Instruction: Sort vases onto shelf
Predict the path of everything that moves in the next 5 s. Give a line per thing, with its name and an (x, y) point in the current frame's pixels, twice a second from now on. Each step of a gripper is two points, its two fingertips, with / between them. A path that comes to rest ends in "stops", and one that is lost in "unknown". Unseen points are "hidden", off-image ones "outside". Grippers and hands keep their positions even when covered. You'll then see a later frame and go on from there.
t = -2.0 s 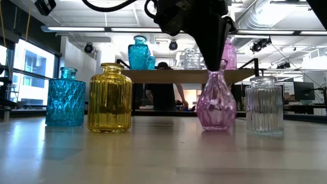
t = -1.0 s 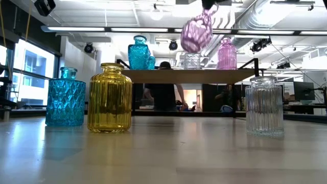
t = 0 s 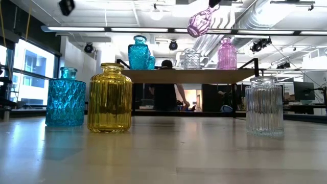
pink bulbous glass vase: (201, 22) (204, 14) (222, 1) (253, 25) (246, 28) (239, 29) (235, 32) (231, 43) (229, 49) (229, 51) (232, 52)
robot's left gripper: outside outside outside outside outside (227, 17)/(228, 13) (224, 29)/(226, 26) (224, 37)/(227, 34) (226, 42)/(228, 39) (225, 41)/(228, 39) (226, 49)/(228, 47)
robot's right gripper: (211, 6)/(211, 6) outside outside (262, 6)/(262, 6) (255, 11)/(255, 11) (247, 14)/(247, 14) (243, 15)/(243, 15) (236, 25)/(236, 25) (233, 34)/(233, 34) stops

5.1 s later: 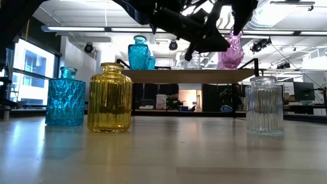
robot's left gripper: (227, 50)/(229, 47) (232, 52)/(234, 49) (230, 53)/(233, 51) (230, 54)/(232, 52) (229, 55)/(231, 53) (229, 55)/(232, 53) (230, 48)/(233, 45) outside outside outside outside
robot's right gripper: (234, 35)/(234, 35) (233, 35)/(233, 35) (233, 34)/(233, 34) (235, 34)/(235, 34) (234, 34)/(235, 36) (236, 31)/(237, 33) outside/(227, 1) outside outside outside outside

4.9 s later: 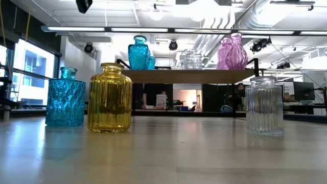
robot's left gripper: outside outside outside (135, 3)/outside (135, 8)/(137, 5) (137, 4)/(138, 1) (135, 9)/(136, 7) (133, 13)/(134, 11) (131, 14)/(131, 11) (130, 10)/(130, 7) (132, 7)/(132, 3)
robot's right gripper: outside outside outside outside outside outside outside outside (280, 42)/(274, 48) (258, 41)/(252, 47) (270, 66)/(262, 72)

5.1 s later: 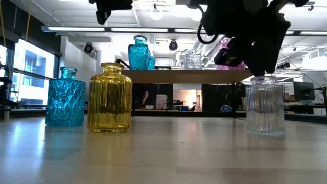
clear ribbed glass vase: (265, 107) (262, 107) (255, 107) (258, 107) (265, 107) (256, 107) (221, 105) (208, 102) (199, 86) (204, 53) (205, 27)
robot's left gripper: (132, 7)/(132, 4) (132, 7)/(133, 4) (132, 7)/(133, 4) (134, 5)/(134, 1) (134, 4)/(134, 0) (134, 4)/(134, 1) (134, 4)/outside (134, 1)/outside outside outside outside
robot's right gripper: (272, 71)/(264, 77) (261, 68)/(254, 74) (255, 66)/(248, 71) (254, 76)/(247, 81) (263, 86)/(256, 90) (249, 89)/(249, 89) (222, 83)/(222, 84) (210, 84)/(210, 84) (202, 67)/(202, 67) (213, 38)/(213, 38) (204, 9)/(204, 9)

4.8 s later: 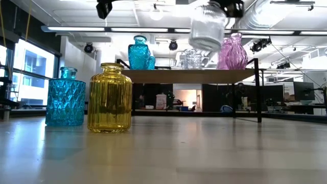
clear ribbed glass vase: (208, 27) (201, 26) (203, 30) (202, 40) (198, 52) (197, 55) (196, 57) stops
robot's right gripper: (212, 14)/(212, 14) (205, 15)/(205, 15) (205, 16)/(205, 16) (205, 29)/(205, 29) (199, 41)/(199, 41) (199, 46)/(199, 46) (198, 45)/(198, 45) (199, 47)/(199, 47) (198, 46)/(199, 46) (197, 46)/(198, 48) (187, 29)/(189, 31)

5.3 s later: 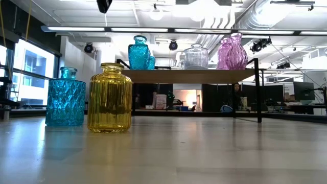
blue diamond-pattern glass vase: (66, 99) (66, 99) (66, 99) (66, 99) (66, 99) (66, 99) (68, 99) (70, 97) (77, 88) (101, 56) (128, 34)
robot's left gripper: outside outside (70, 16)/(67, 11) (63, 52)/(58, 50) (69, 67)/(64, 65) (65, 70)/(60, 69) (69, 78)/(54, 73) (72, 77)/(65, 75) (76, 67)/(75, 67) (99, 35)/(99, 34) (123, 16)/(123, 16)

